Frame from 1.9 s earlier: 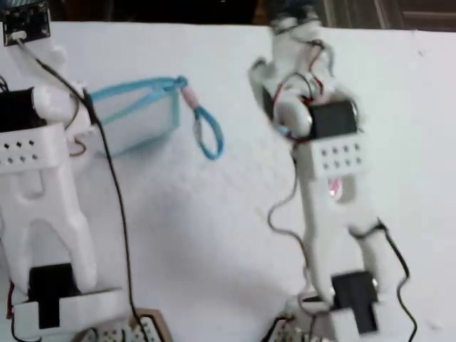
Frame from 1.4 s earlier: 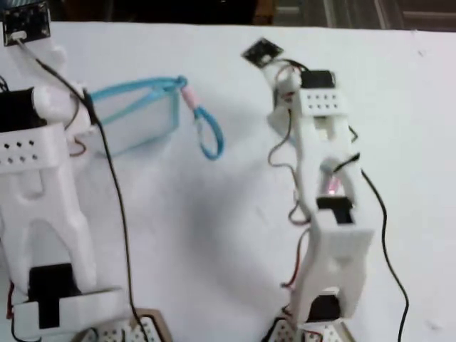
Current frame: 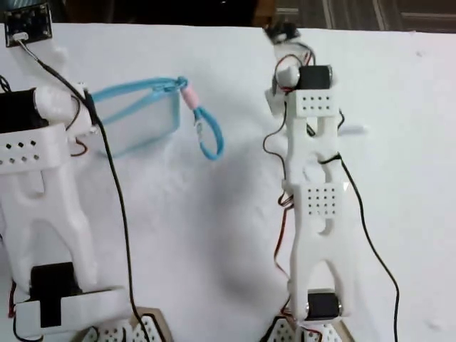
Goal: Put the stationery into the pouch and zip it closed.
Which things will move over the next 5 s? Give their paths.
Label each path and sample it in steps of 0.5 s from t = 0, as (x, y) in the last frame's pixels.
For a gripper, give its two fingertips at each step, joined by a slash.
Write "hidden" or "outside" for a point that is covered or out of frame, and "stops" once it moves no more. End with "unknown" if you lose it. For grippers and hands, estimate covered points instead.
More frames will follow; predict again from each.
translucent pouch with blue zipper: (134, 115) (134, 115) (134, 115) (134, 115) (134, 115) (134, 115) (134, 115) (127, 115) (123, 113) stops
light blue pen: hidden (292, 105) (222, 61) (149, 51) (138, 50) (163, 100) (174, 142) (138, 94) (113, 72) hidden hidden
left gripper: (91, 127)/(90, 120) (91, 127)/(90, 120) (91, 127)/(90, 120) (91, 127)/(90, 120) (91, 127)/(90, 120) (91, 127)/(90, 120) (91, 127)/(90, 120) (85, 128)/(83, 121) (81, 128)/(79, 121) stops
right gripper: (286, 123)/(296, 120) (288, 77)/(299, 76) (232, 10)/(247, 17) (153, 4)/(175, 0) (129, 1)/(153, 0) (145, 56)/(168, 50) (157, 119)/(176, 110) (118, 75)/(134, 64) (91, 49)/(105, 37) (95, 77)/(120, 53) (145, 58)/(195, 38)

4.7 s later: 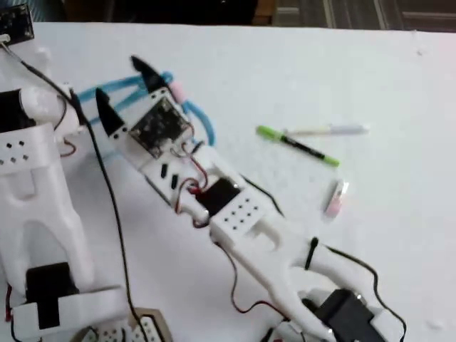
green and black marker: (298, 146) (298, 146) (298, 146) (298, 146) (293, 151) (289, 173) (284, 200) (274, 212) (241, 142) (181, 76) (121, 82)
right gripper: (98, 88)/(133, 56) (177, 38)/(237, 26) (281, 134)/(313, 114) (271, 144)/(294, 127) (274, 142)/(285, 134) (272, 158)/(282, 152) (270, 178)/(280, 173) (261, 188)/(273, 183) (235, 135)/(254, 131) (182, 83)/(205, 79) (115, 86)/(129, 78)

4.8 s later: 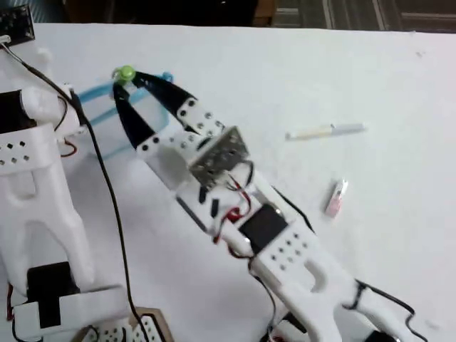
green and black marker: (123, 75) (120, 95) (123, 122) (124, 133) stops
cream and lavender pen: (326, 132) (326, 132) (326, 132) (326, 132) (326, 132) hidden hidden hidden (293, 85) (293, 85) hidden
right gripper: (116, 83)/(133, 75) (122, 86)/(135, 75) (164, 65)/(186, 48) (259, 62)/(288, 49) (318, 95)/(351, 94) (329, 116)/(357, 120) (337, 119)/(358, 124) (345, 122)/(359, 128) (325, 84)/(351, 93) (288, 86)/(318, 91) (270, 107)/(295, 108)

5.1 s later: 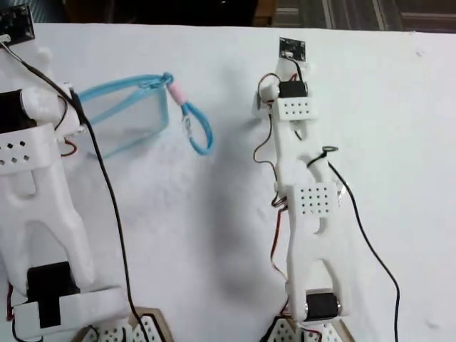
cream and lavender pen: hidden hidden hidden hidden hidden hidden (262, 212) (261, 213) (254, 214) (268, 161) (282, 163)
right gripper: (267, 111)/(291, 112) (271, 115)/(292, 114) (270, 111)/(288, 115) (270, 122)/(290, 125) (270, 145)/(294, 144) (263, 199)/(296, 189) (263, 226)/(298, 216) (250, 191)/(285, 177) (247, 190)/(264, 188) (264, 142)/(276, 142) (277, 147)/(289, 146)

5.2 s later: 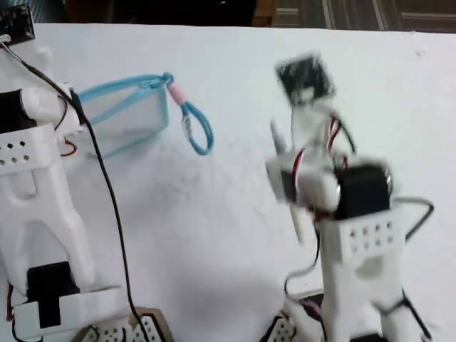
cream and lavender pen: (286, 182) (258, 128) (147, 82) (117, 58) (120, 75) (123, 92) (125, 99) (122, 103) (115, 108) (112, 110) hidden
right gripper: (281, 167)/(292, 165) (254, 114)/(269, 116) (142, 76)/(162, 73) (104, 50)/(123, 46) (113, 52)/(126, 48) (121, 54)/(130, 50) (138, 46)/(144, 44) (140, 40)/(147, 39) (144, 19)/(151, 17) (143, 45)/(150, 43) (160, 57)/(167, 55)

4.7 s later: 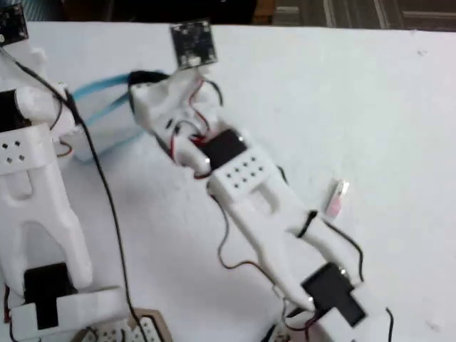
pink and white eraser: (337, 198) (337, 198) (337, 198) (337, 198) (337, 198) (337, 196) (336, 194) (328, 186) hidden hidden (112, 57)
right gripper: (130, 74)/(137, 72) (180, 46)/(187, 44) (314, 138)/(327, 139) (339, 173)/(356, 175) (336, 194)/(358, 197) (331, 188)/(353, 194) (329, 182)/(347, 189) (321, 175)/(338, 179) (310, 191)/(327, 190) (224, 138)/(243, 135) (120, 68)/(140, 62)

